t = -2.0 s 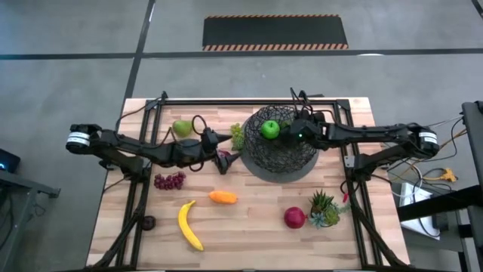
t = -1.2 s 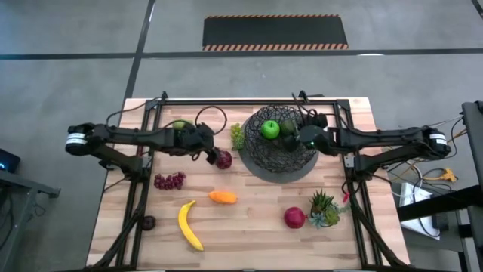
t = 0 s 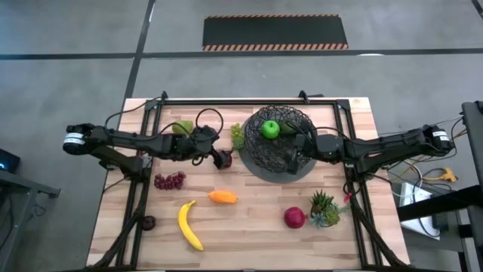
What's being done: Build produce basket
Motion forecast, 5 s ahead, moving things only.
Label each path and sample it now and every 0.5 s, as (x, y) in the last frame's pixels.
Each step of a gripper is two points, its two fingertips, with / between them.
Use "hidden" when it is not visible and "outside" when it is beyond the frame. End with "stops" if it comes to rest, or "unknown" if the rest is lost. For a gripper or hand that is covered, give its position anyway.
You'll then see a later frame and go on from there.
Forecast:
green pear: (182, 128) (182, 128) (182, 128) hidden hidden (182, 128) (182, 129) (182, 129) (185, 125) (213, 132) (228, 147)
robot's left gripper: (220, 138)/(232, 151) (214, 140)/(226, 153) (217, 133)/(225, 151) (185, 117)/(197, 132) (186, 115)/(199, 127) (183, 118)/(194, 131) (181, 120)/(192, 133) (182, 122)/(190, 133) (185, 117)/(194, 128) (215, 116)/(223, 131) (226, 137)/(231, 155)
robot's right gripper: (272, 150)/(277, 133) (273, 150)/(278, 134) (273, 150)/(278, 134) (273, 150)/(278, 134) (273, 150)/(278, 134) (273, 150)/(278, 134) (273, 150)/(278, 134) (273, 150)/(278, 134) (273, 150)/(278, 134) (267, 157)/(270, 140) (257, 157)/(258, 138)

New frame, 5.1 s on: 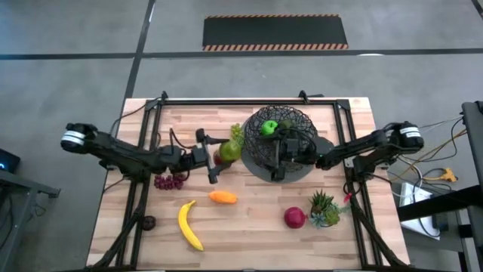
green pear: (230, 150) (243, 154) (245, 155) (244, 155) (255, 149) (271, 142) (285, 138) (286, 139) (283, 141) stops
robot's left gripper: (230, 140)/(235, 159) (244, 145)/(249, 163) (245, 144)/(250, 162) (245, 144)/(250, 163) (239, 140)/(246, 160) (221, 129)/(230, 150) (213, 129)/(223, 149) stops
robot's right gripper: (254, 156)/(255, 138) (243, 158)/(244, 139) (243, 154)/(243, 144) (242, 154)/(243, 146) (245, 151)/(246, 142) (269, 128)/(275, 122) (282, 134)/(288, 132) (278, 132)/(285, 129) (276, 133)/(284, 130) (276, 132)/(285, 129) (280, 127)/(289, 124)

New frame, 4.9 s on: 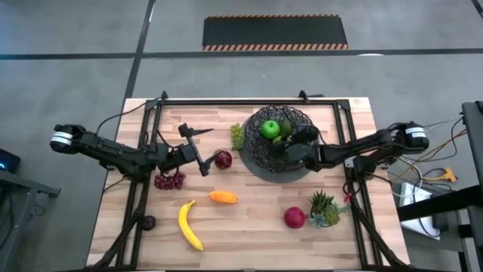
dark red apple: (223, 159) (223, 159) (223, 159) (223, 159) (223, 159) (223, 159) (224, 160) (226, 160) (226, 160) (228, 152) (229, 151)
robot's left gripper: (213, 129)/(223, 149) (216, 131)/(224, 152) (223, 138)/(230, 157) (223, 149)/(230, 167) (221, 150)/(223, 168) (219, 151)/(210, 166) (225, 152)/(215, 165) (229, 153)/(219, 166) (229, 154)/(221, 166) (229, 145)/(225, 160) (224, 141)/(229, 158)
robot's right gripper: (279, 129)/(288, 125) (273, 139)/(279, 131) (276, 168)/(275, 157) stops

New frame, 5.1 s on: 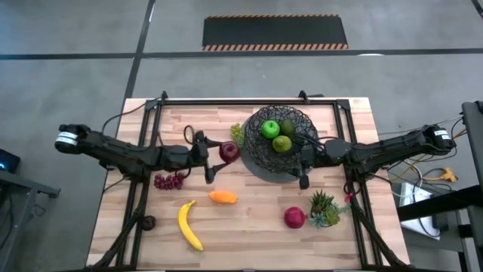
dark red apple: (229, 152) (230, 154) (230, 154) (235, 157) (239, 160) stops
robot's left gripper: (225, 144)/(230, 161) (226, 146)/(230, 163) (226, 146)/(230, 163) (227, 148)/(231, 165) (235, 153)/(239, 171) stops
robot's right gripper: (277, 168)/(276, 156) (277, 168)/(276, 156) (277, 168)/(276, 156) (275, 169)/(274, 157) (259, 166)/(259, 154) (246, 166)/(246, 154) (241, 165)/(241, 153) (239, 167)/(239, 157) (236, 159)/(236, 159) stops

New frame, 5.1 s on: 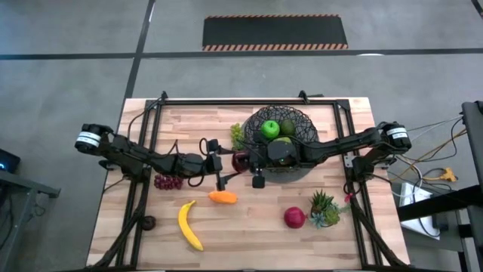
dark red apple: (241, 162) (242, 161) (242, 161) (242, 161) (242, 161) (247, 174) (241, 182) stops
robot's left gripper: (238, 154)/(242, 171) (238, 153)/(242, 171) (239, 153)/(242, 171) (239, 154)/(242, 172) (238, 154)/(242, 172) (238, 152)/(242, 173) (237, 155)/(240, 175) (241, 171)/(240, 190) (240, 167)/(240, 186) (243, 176)/(237, 195) (244, 172)/(239, 191)
robot's right gripper: (237, 162)/(237, 158) (243, 163)/(244, 156) (242, 159)/(242, 159) (242, 159)/(242, 159) (242, 159)/(242, 159) (242, 160)/(242, 160) (248, 163)/(248, 163) (261, 184)/(261, 184) (268, 191)/(268, 191) (264, 191)/(264, 191) (264, 191)/(264, 191)

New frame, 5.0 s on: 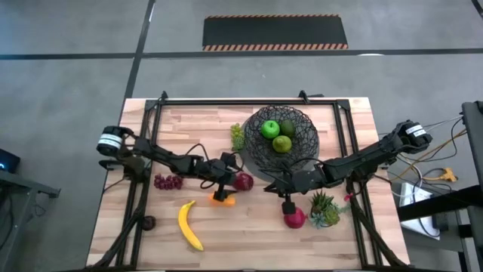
orange oblong fruit: (222, 199) (219, 215) stops
robot's right gripper: (264, 191)/(264, 191) (264, 191)/(264, 191) (261, 188)/(261, 188) (260, 181)/(260, 180) (255, 182)/(255, 174) (251, 181)/(251, 175) (251, 179)/(251, 178) stops

